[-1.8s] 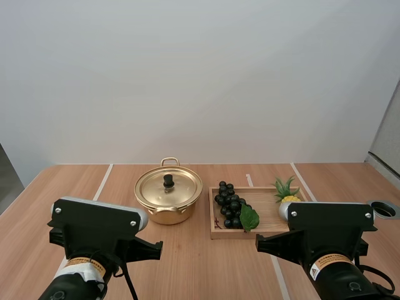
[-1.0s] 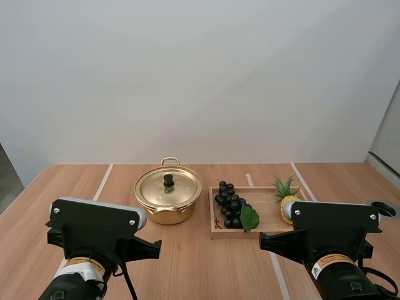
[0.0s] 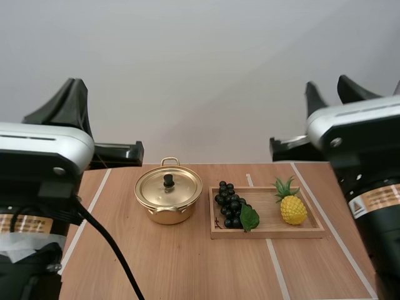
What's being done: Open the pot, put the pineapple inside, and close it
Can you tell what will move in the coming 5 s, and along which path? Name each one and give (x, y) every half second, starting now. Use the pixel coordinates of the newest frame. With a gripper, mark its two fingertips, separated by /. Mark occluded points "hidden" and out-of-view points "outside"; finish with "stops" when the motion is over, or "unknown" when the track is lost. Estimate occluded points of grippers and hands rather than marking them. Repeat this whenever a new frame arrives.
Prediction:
robot's left gripper: (78, 85)/(78, 85) outside outside (123, 15)/(123, 15) (145, 87)/(145, 87) (151, 117)/(151, 117) (158, 154)/(158, 154) (162, 164)/(167, 166) (160, 163)/(179, 172) (162, 175)/(182, 184) (163, 175)/(181, 183)
robot's right gripper: (310, 86)/(344, 80) (384, 0)/(384, 0) outside (348, 73)/(348, 73) (303, 108)/(303, 108) (293, 141)/(293, 140) (295, 165)/(295, 165) (297, 168)/(297, 168) (296, 168)/(296, 167) stops

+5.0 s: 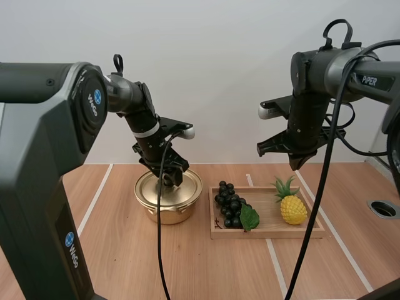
gold pot lid with black knob: (168, 186) (168, 186) (169, 185) (165, 106) (151, 1) (145, 0) (144, 0) (145, 0) stops
yellow toy pineapple: (291, 204) (291, 204) (291, 204) (291, 204) (291, 204) (291, 202) (293, 196) stops
robot's left gripper: (163, 175)/(181, 183) (167, 179)/(177, 183) (168, 178)/(176, 182) (166, 119)/(174, 123) outside outside outside outside outside outside outside
robot's right gripper: (294, 166)/(294, 166) (294, 165)/(294, 165) (294, 167)/(294, 167) (298, 183)/(298, 183) (303, 194)/(303, 194) (295, 205)/(305, 203) (277, 206)/(304, 198) (276, 185)/(303, 176) (274, 195)/(301, 188) (283, 190)/(312, 186) (282, 199)/(310, 195)

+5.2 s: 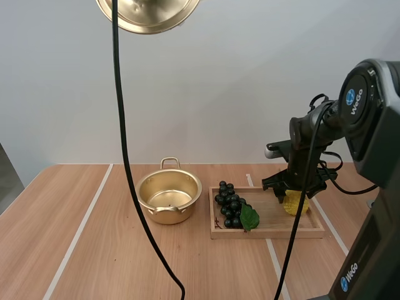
yellow toy pineapple: (294, 195) (294, 195) (294, 195) (295, 190) (290, 150) (252, 113) (204, 116) (174, 154) (170, 173) (172, 186) (173, 193)
robot's right gripper: (281, 200)/(309, 196) (280, 203)/(308, 199) (280, 208)/(307, 204) (283, 208)/(307, 204) (289, 152)/(315, 147) (251, 109)/(277, 100) (196, 129)/(218, 116) (163, 173)/(182, 159) (166, 188)/(184, 172) (167, 202)/(184, 187) (168, 208)/(185, 193)

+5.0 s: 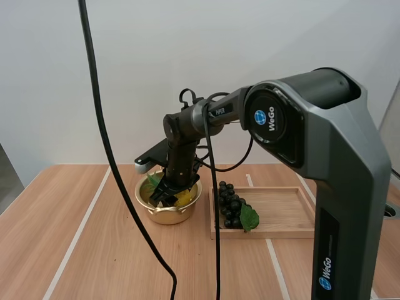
gold pot lid with black knob: hidden hidden hidden hidden hidden hidden hidden (157, 58) (161, 142) (163, 156) (164, 170)
robot's left gripper: outside outside outside outside outside outside outside (154, 41)/(165, 47) (160, 131)/(168, 137) (161, 156)/(169, 160) (165, 172)/(173, 176)
robot's right gripper: (168, 208)/(185, 193) (167, 212)/(183, 197) (168, 211)/(186, 194) (169, 200)/(187, 182) (166, 158)/(186, 139) (221, 100)/(248, 80) (303, 69)/(304, 69) (293, 112)/(293, 112) (291, 124)/(291, 124) (289, 131)/(289, 131) (287, 132)/(287, 132)

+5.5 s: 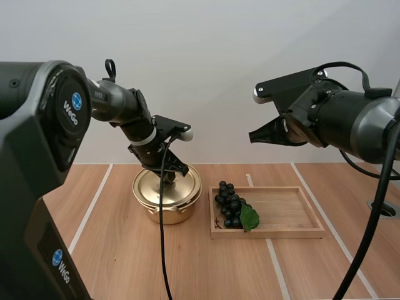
robot's left gripper: (166, 175)/(174, 179) (167, 178)/(175, 181) (166, 180)/(178, 185) (163, 171)/(182, 180) (156, 77)/(179, 91) outside outside outside (83, 72)/(83, 72) (91, 125)/(91, 125) (118, 183)/(118, 183)
robot's right gripper: (288, 132)/(288, 132) (288, 132)/(288, 132) (288, 132)/(288, 132) (288, 132)/(288, 132) (288, 132)/(288, 132) (304, 110)/(304, 110) (357, 82)/(357, 82) outside (326, 50)/(326, 50) (315, 121)/(315, 121) (305, 167)/(305, 167)

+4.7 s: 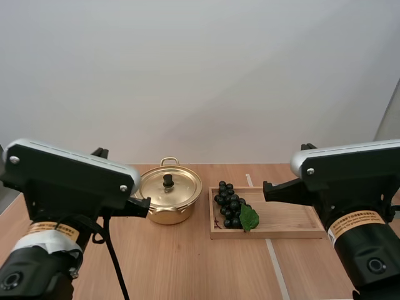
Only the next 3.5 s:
robot's left gripper: (101, 152)/(101, 152) (121, 191)/(121, 191) (117, 197)/(117, 197) (114, 208)/(114, 208) (114, 209)/(114, 209) (115, 216)/(115, 216) stops
robot's right gripper: (307, 147)/(307, 147) (299, 187)/(299, 187) (305, 205)/(305, 205) (292, 192)/(292, 192) (299, 222)/(299, 222) stops

